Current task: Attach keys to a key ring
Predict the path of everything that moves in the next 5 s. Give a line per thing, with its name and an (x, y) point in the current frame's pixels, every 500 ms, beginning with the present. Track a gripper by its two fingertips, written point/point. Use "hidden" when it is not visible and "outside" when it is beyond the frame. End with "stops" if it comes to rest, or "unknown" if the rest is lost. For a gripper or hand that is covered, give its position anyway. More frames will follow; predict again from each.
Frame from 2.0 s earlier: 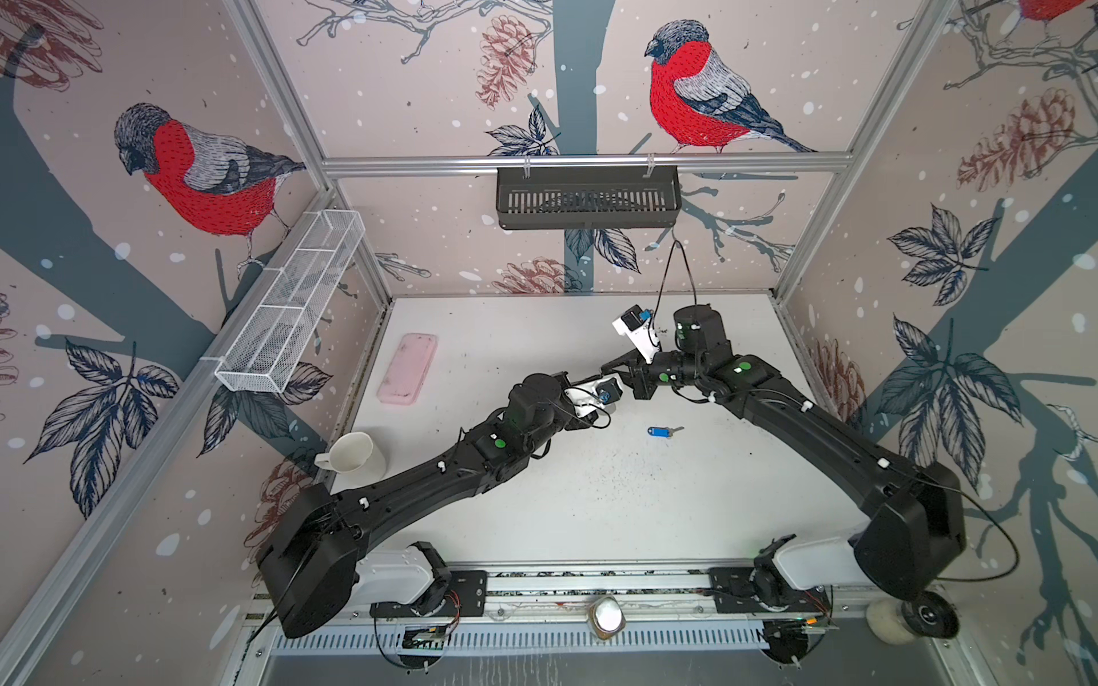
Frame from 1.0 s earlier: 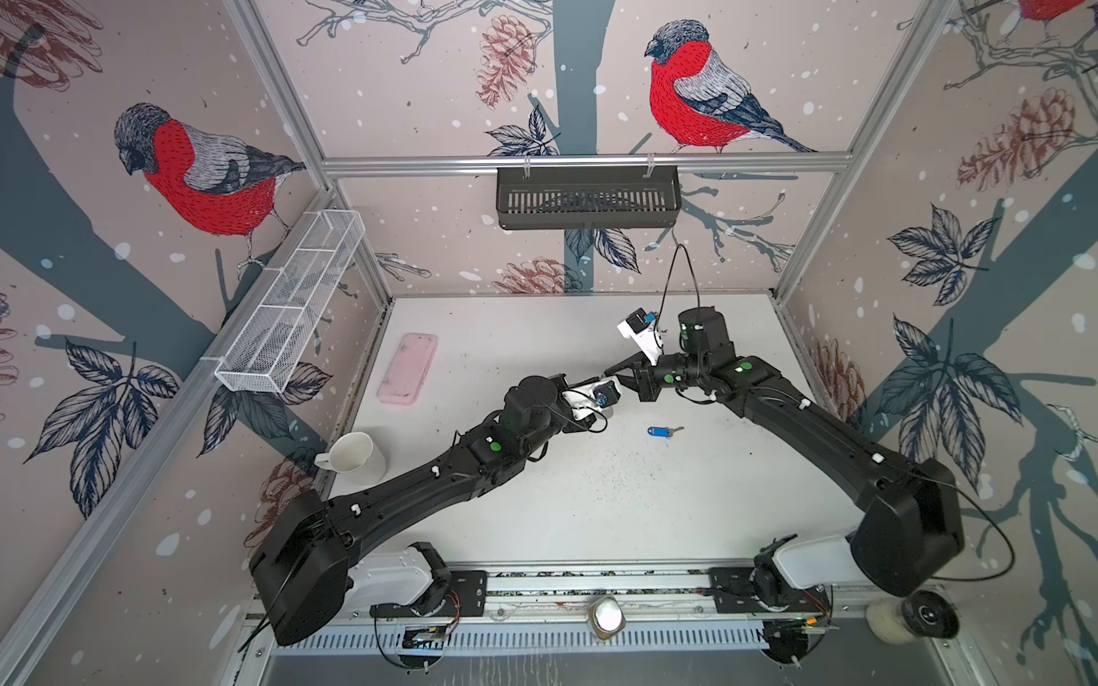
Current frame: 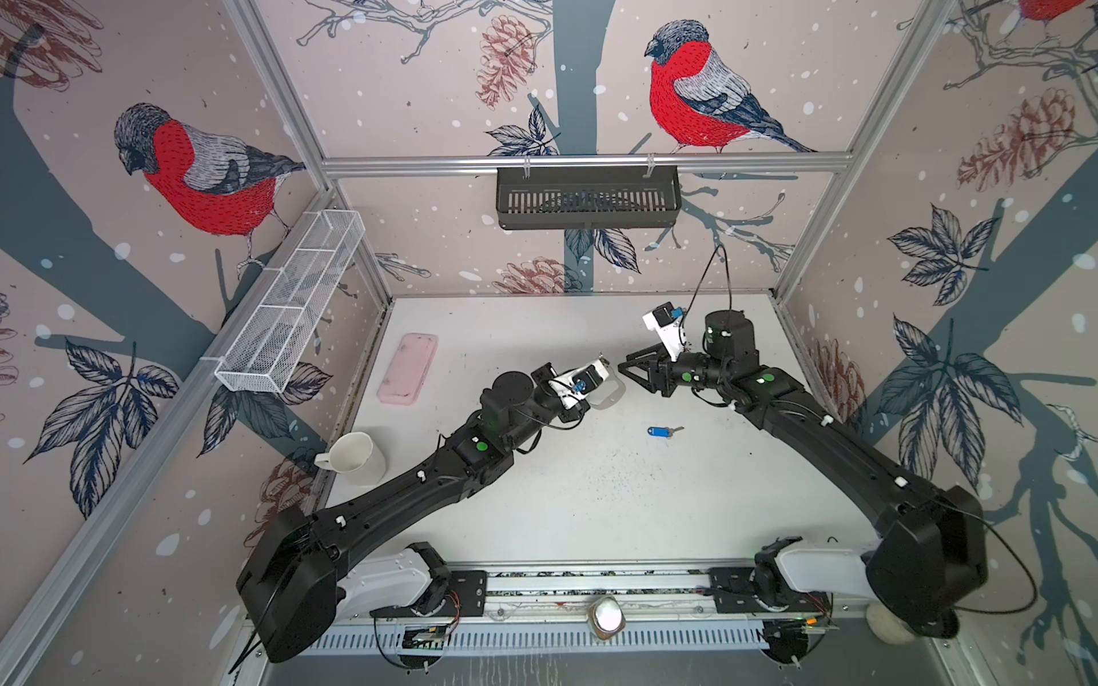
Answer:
metal key ring holder plate: (606, 388) (602, 364) (602, 371) (601, 381) (608, 387) (599, 384) (594, 381) (582, 372) (590, 379) stops
key with green tag: (602, 364) (611, 343) (615, 356) (617, 363) (613, 365) (607, 366) (603, 367) (596, 369) (593, 368) (603, 368) (603, 369)
robot's left gripper: (596, 364)/(596, 365) (604, 339)/(604, 340) (605, 343)/(605, 344) (608, 356)/(608, 356) (605, 358)/(605, 358) (605, 359)/(605, 359) (597, 353)/(597, 353) stops
robot's right gripper: (620, 367)/(628, 359) (631, 340)/(642, 331) (631, 335)/(643, 322) (626, 345)/(633, 333) (617, 370)/(623, 357) (615, 363)/(616, 362) (606, 370)/(607, 369) (595, 362)/(596, 360) (590, 373)/(598, 360) (623, 350)/(634, 337) (609, 359)/(614, 349)

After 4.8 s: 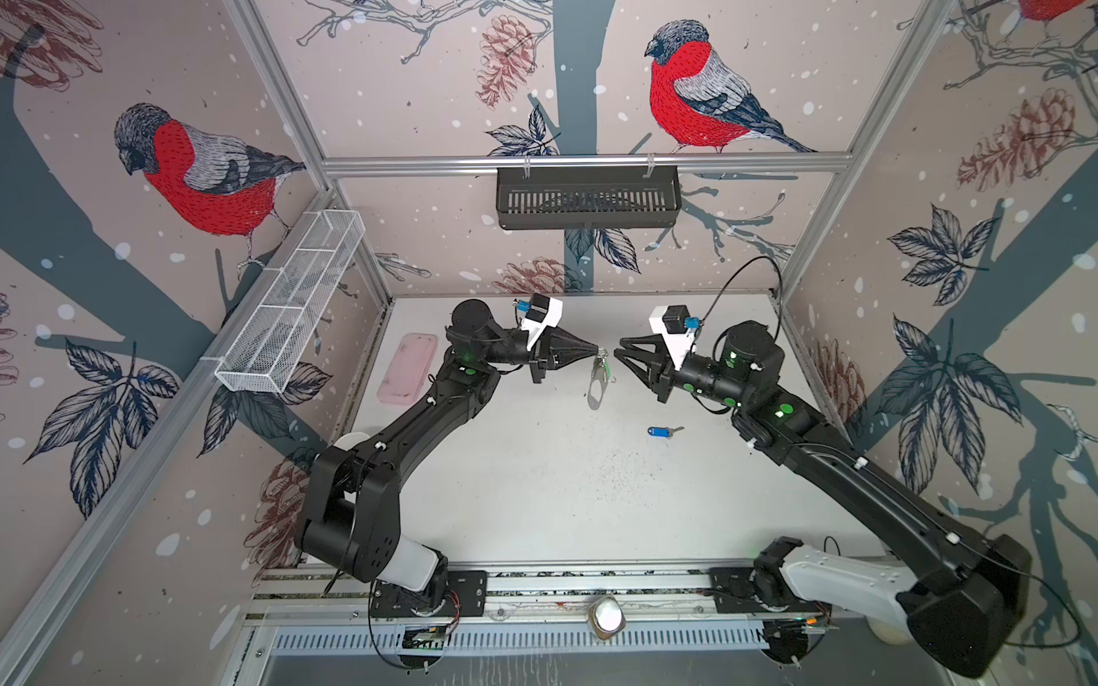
metal key ring holder plate: (597, 382) (598, 382) (597, 380) (594, 378) (591, 373) (592, 364) (595, 353) (596, 344) (590, 342) (584, 339) (579, 339)
key with green tag: (604, 369) (602, 369) (601, 369) (600, 369) (598, 365) (598, 358) (599, 351) (599, 345) (594, 345) (589, 345) (585, 346)
robot's left gripper: (597, 349)/(597, 350) (597, 348)/(597, 348) (597, 349)/(597, 349) (597, 349)/(597, 349) (590, 334)/(590, 346) (573, 317)/(577, 325) (579, 351)/(584, 357) (588, 343)/(599, 356) (587, 336)/(599, 348) (591, 340)/(592, 341) (586, 335)/(587, 336)
robot's right gripper: (615, 352)/(621, 343) (607, 360)/(611, 351) (604, 356)/(607, 349) (601, 352)/(601, 351) (599, 350)/(599, 349) (596, 338)/(597, 338) (601, 326)/(601, 326) (598, 324)/(598, 323) (592, 329)/(593, 328) stops

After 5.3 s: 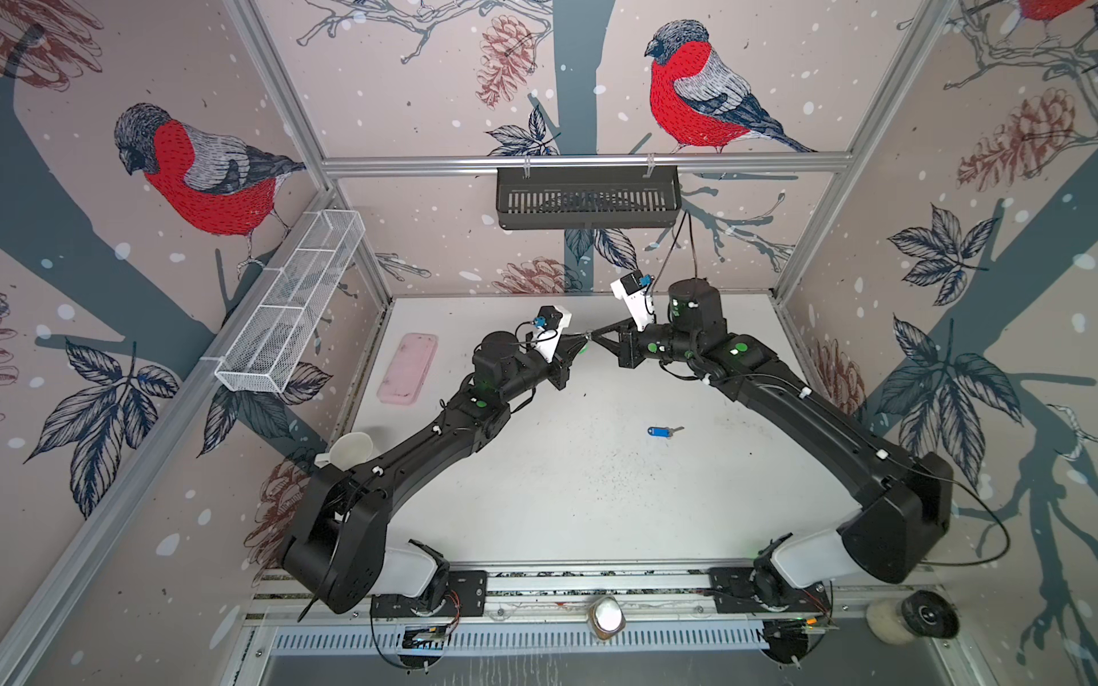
metal key ring holder plate: (576, 340) (581, 336) (588, 353) (592, 364) (590, 368) (590, 362) (589, 353) (588, 341) stops
robot's left gripper: (584, 337)/(586, 338) (579, 342)/(580, 343) (579, 344)/(580, 345) (577, 342)/(580, 345) (571, 338)/(580, 346) (567, 339)/(577, 347) (564, 344)/(574, 352) (578, 356)/(586, 365) (564, 344)/(575, 354) stops

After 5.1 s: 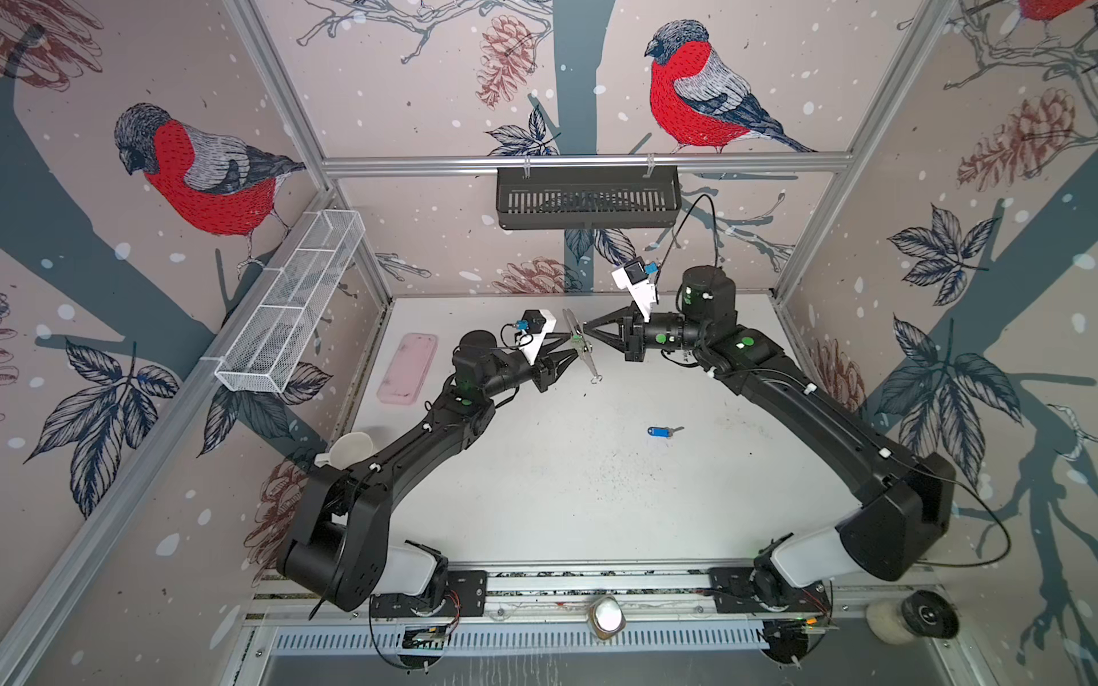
metal key ring holder plate: (582, 345) (584, 336) (584, 328) (583, 326) stops
robot's left gripper: (571, 336)/(581, 350) (569, 350)/(578, 361) (590, 363)/(597, 376) (601, 364)/(607, 374) (600, 362)/(604, 368) (598, 358)/(602, 364) (594, 358)/(599, 363) (593, 357)/(599, 364) (592, 358)/(599, 365) (591, 357)/(596, 363) (588, 356)/(592, 359)
robot's right gripper: (584, 328)/(585, 328) (590, 316)/(591, 316) (590, 308)/(590, 308) stops

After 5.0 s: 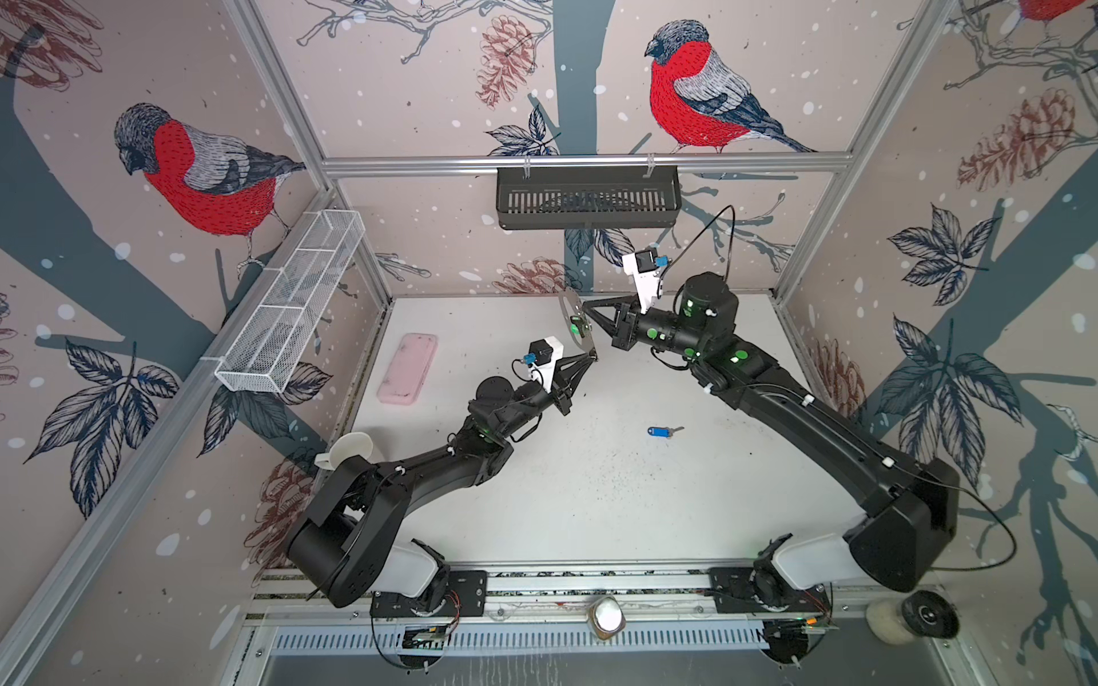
metal key ring holder plate: (576, 321) (578, 326) (585, 340) (590, 341) (594, 338) (603, 351) (608, 362) (607, 364) (605, 367) (595, 382) (595, 385)
key with green tag: (576, 326) (578, 326) (594, 327) (598, 328) (600, 328) (614, 344) (624, 357) hidden hidden (600, 432) (603, 420)
robot's right gripper: (584, 306)/(584, 306) (588, 303)/(588, 303) (602, 307)/(606, 306) (610, 328)/(623, 324) (620, 341)/(639, 328) (616, 374)/(638, 349) (604, 377)/(621, 353) (600, 371)/(606, 361) (601, 367)/(601, 366) stops

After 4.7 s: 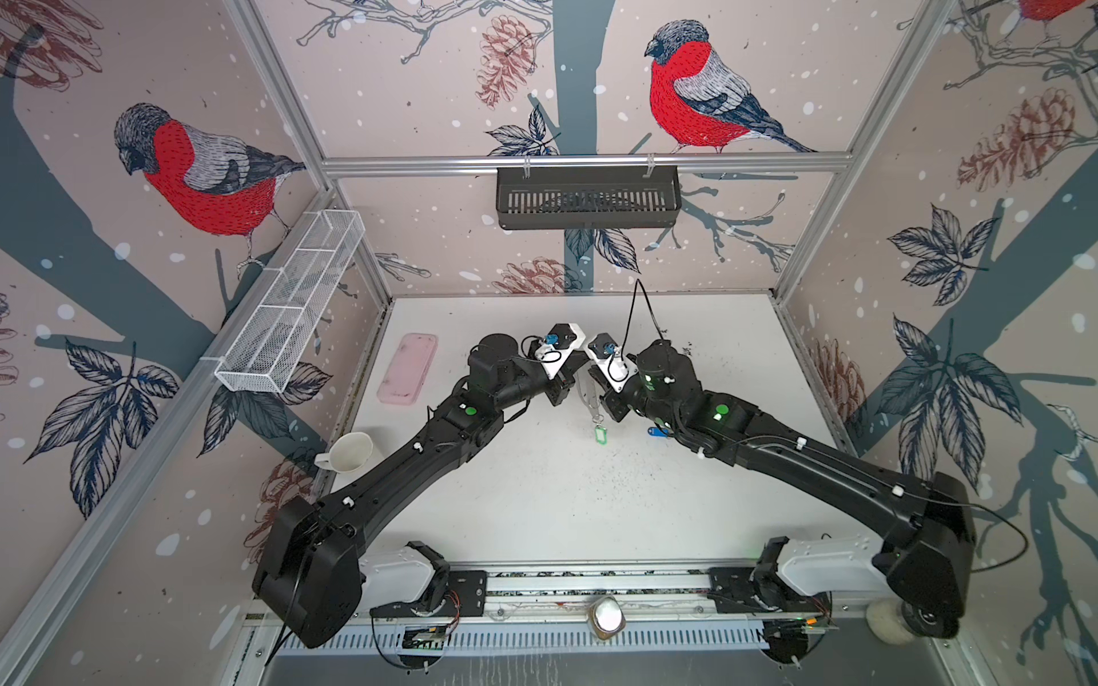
metal key ring holder plate: (588, 391) (599, 381) (590, 378) (599, 367) (593, 368) stops
key with green tag: (600, 432) (604, 412) (593, 416) (606, 388) (590, 382) (590, 390) (596, 393) stops
robot's left gripper: (592, 355)/(592, 355) (590, 354)/(590, 354) (587, 351)/(588, 352) (591, 328)/(591, 328) stops
robot's right gripper: (591, 371)/(594, 368) (600, 361)/(612, 351) (622, 346)/(641, 335) (626, 342)/(645, 336) (654, 372)/(672, 373) (666, 423)/(684, 427) (669, 433)/(680, 436) (669, 429)/(677, 431) stops

